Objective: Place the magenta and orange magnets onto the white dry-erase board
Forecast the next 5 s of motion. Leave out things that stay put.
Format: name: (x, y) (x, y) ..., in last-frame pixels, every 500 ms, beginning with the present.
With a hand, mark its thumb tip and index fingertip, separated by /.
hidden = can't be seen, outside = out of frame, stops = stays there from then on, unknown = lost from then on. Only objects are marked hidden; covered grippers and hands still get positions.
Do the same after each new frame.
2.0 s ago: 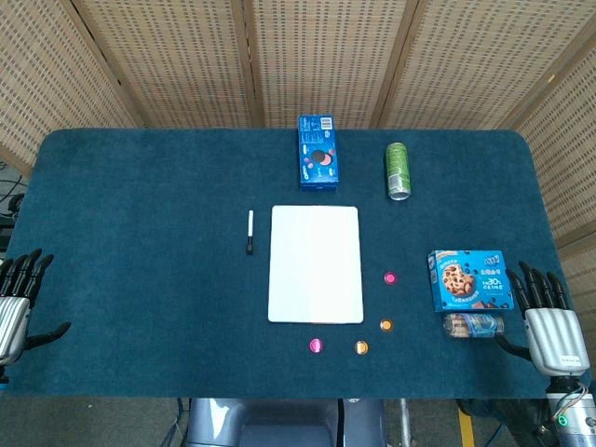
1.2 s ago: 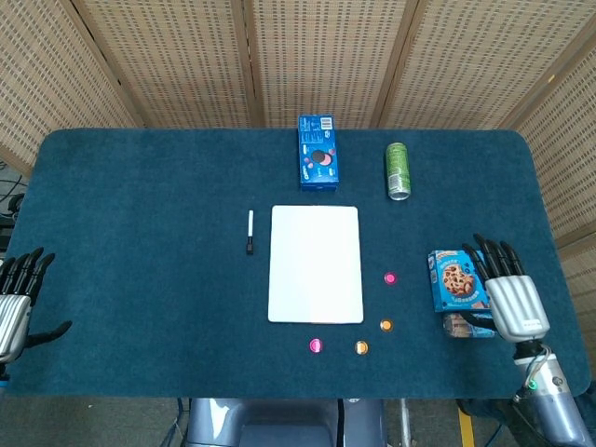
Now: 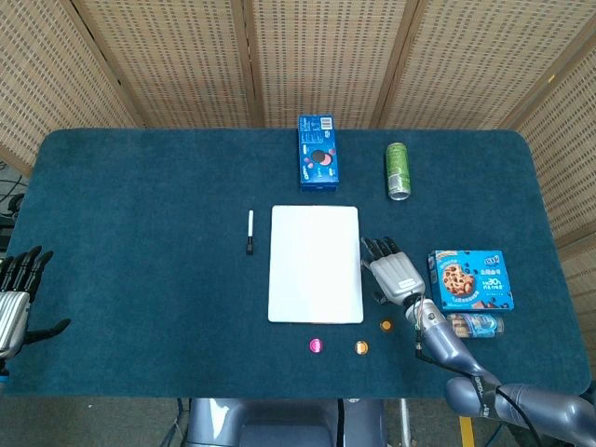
magenta round magnet: hidden hidden (389, 278) (390, 279) (389, 278) (375, 263) (319, 226) (288, 255) stops
right robot hand: (375, 294)/(362, 262) (384, 294)/(372, 264) (390, 288)/(382, 261) (393, 288)/(386, 266) (393, 286)/(387, 267) (379, 271)/(375, 253) (324, 235)/(318, 216) (312, 254)/(289, 193) (345, 291)/(326, 250) (377, 330)/(359, 294) (381, 335)/(371, 301)

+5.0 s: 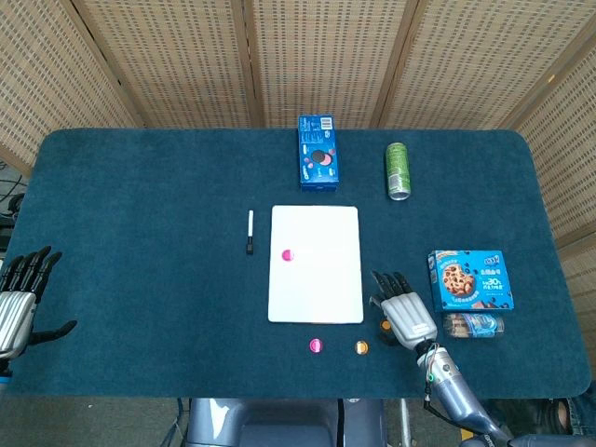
orange round magnet: (386, 325) (386, 325) (386, 325) (386, 325) (386, 325) (386, 325) (389, 325) (368, 280) (326, 249) (311, 251) (311, 251)
right robot hand: (381, 335)/(371, 301) (385, 335)/(380, 304) (385, 334)/(380, 306) (386, 333)/(381, 312) (387, 333)/(382, 315) (387, 332)/(384, 316) (391, 333)/(387, 316) (370, 289)/(364, 270) (329, 259)/(323, 239) (335, 264)/(318, 210) (362, 304)/(350, 274)

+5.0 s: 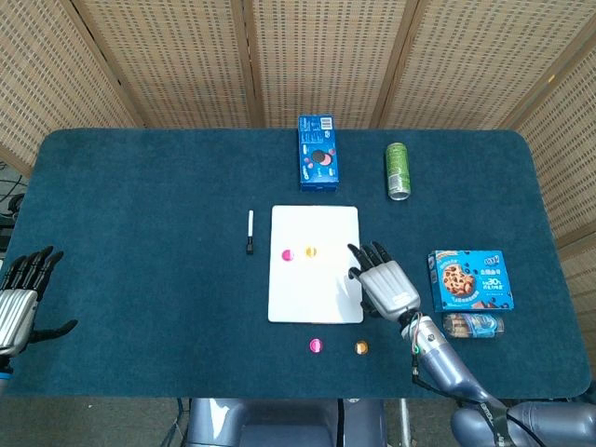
orange round magnet: (361, 347) (361, 347) (361, 347) (361, 347) (361, 347) (361, 347) (363, 348) (360, 341) (349, 305) (340, 268) (333, 270)
right robot hand: (362, 304)/(350, 274) (365, 348)/(350, 319) (361, 356)/(346, 331) (360, 355)/(346, 332) (360, 355)/(346, 331) (361, 355)/(348, 332) (362, 356)/(352, 336) (359, 349)/(350, 330) (350, 314)/(340, 296) (339, 277)/(333, 260) (333, 277)/(324, 254)

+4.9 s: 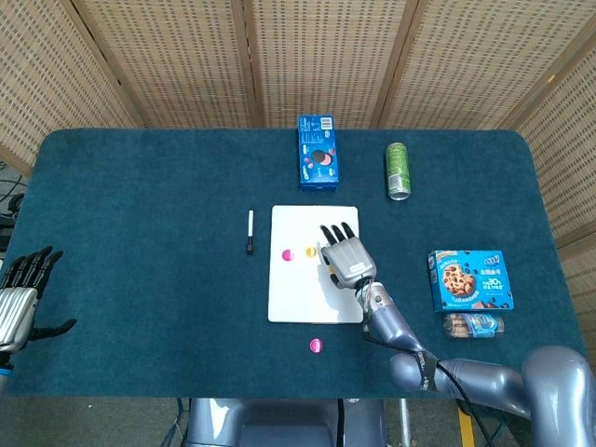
left robot hand: (76, 320)/(62, 251) (76, 320)/(62, 251) (78, 323)/(64, 255) (108, 316)/(110, 249) (186, 312)/(223, 262) (249, 329)/(300, 303) (276, 342)/(318, 320) (288, 345)/(325, 328) (299, 347)/(334, 333) (307, 349)/(340, 336) (309, 349)/(341, 337)
right robot hand: (332, 277)/(326, 259) (334, 280)/(314, 235) (404, 281)/(401, 219) (468, 304)/(489, 237) (499, 319)/(532, 253) (502, 321)/(531, 256) (503, 322)/(532, 257) (504, 322)/(533, 258) stops

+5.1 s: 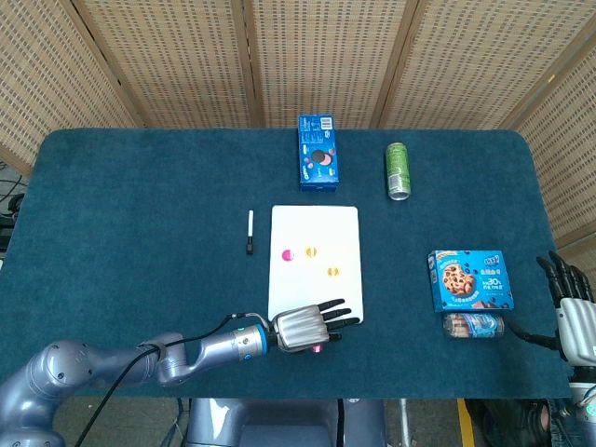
magenta round magnet: (316, 345) (316, 345) (316, 345) (318, 345) (317, 343) (309, 318) (305, 286) (309, 279) (309, 277) stops
left robot hand: (309, 349)/(341, 337) (312, 350)/(343, 338) (314, 350)/(341, 340) (314, 350)/(339, 341) (313, 348)/(335, 339) (304, 324)/(326, 313) (299, 293)/(317, 280) (306, 287)/(319, 275) (306, 284)/(318, 273) (304, 282)/(316, 271) (304, 281)/(318, 267)

